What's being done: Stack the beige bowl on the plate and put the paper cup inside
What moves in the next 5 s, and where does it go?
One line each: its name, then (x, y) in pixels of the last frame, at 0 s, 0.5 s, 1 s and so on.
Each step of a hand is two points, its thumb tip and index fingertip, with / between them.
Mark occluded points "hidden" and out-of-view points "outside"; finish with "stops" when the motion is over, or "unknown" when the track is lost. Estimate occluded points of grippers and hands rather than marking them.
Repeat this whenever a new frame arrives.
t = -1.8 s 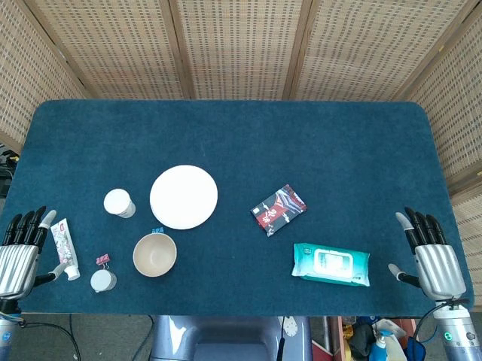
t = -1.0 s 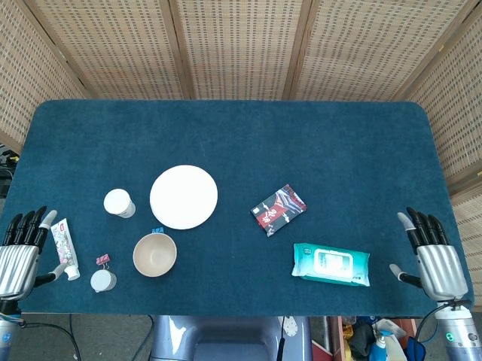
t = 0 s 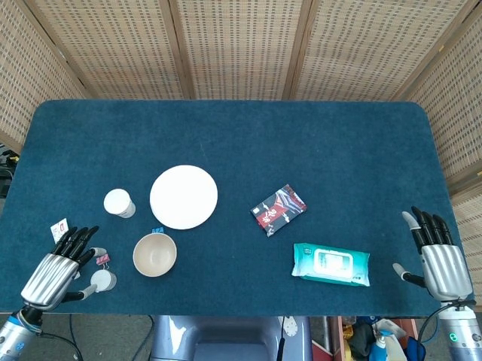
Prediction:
beige bowl: (154, 255) (154, 255) (154, 255) (155, 255) (153, 242) (157, 219) (167, 201) (175, 196) stops
left robot hand: (96, 287)/(105, 251) (114, 281)/(123, 253) (130, 276)/(138, 255) (140, 274)/(146, 258) (141, 261)/(146, 250) (145, 239)/(148, 228) (156, 219)/(161, 208) (164, 213)/(170, 202) (168, 215)/(176, 196) (163, 218)/(174, 185) (126, 214)/(133, 187)
right robot hand: (394, 265)/(403, 213) (395, 264)/(405, 212) (397, 264)/(408, 212) (399, 263)/(412, 211) (400, 263)/(413, 211) (400, 263)/(413, 211) (402, 263)/(417, 209) (405, 262)/(422, 208) (407, 261)/(424, 208) (405, 261)/(422, 208) (403, 262)/(418, 209)

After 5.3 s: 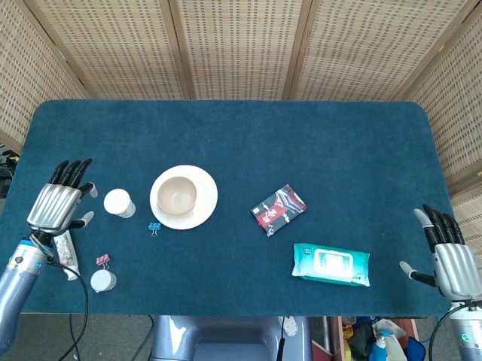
white paper cup: (120, 203) (120, 203) (120, 203) (120, 203) (120, 203) (118, 200) (127, 191) (150, 186) (173, 190) stops
left robot hand: (93, 214)/(96, 196) (79, 218)/(82, 207) (91, 218)/(95, 208) (102, 216)/(106, 207) (111, 216)/(116, 207) (113, 212)/(117, 203) (121, 204)/(125, 194) (144, 200)/(149, 189) (166, 204)/(173, 194) (168, 207)/(177, 191) (168, 212)/(179, 182)
right robot hand: (401, 262)/(415, 210) (399, 263)/(413, 210) (401, 262)/(415, 210) (402, 262)/(417, 209) (403, 262)/(418, 209) (403, 262)/(419, 209) (404, 261)/(421, 208) (407, 261)/(424, 208) (410, 260)/(429, 207) stops

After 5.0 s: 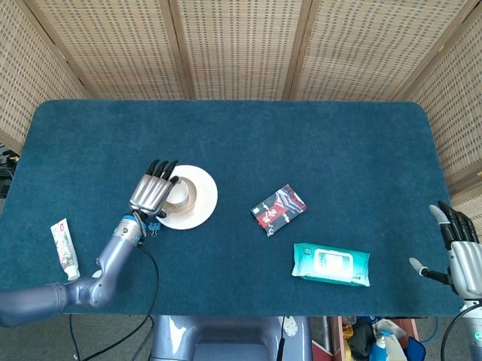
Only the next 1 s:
left robot hand: (168, 212)/(179, 182) (133, 193)/(137, 147) (66, 264)/(69, 205)
right robot hand: (410, 259)/(430, 206) (407, 260)/(425, 208) (399, 261)/(413, 209)

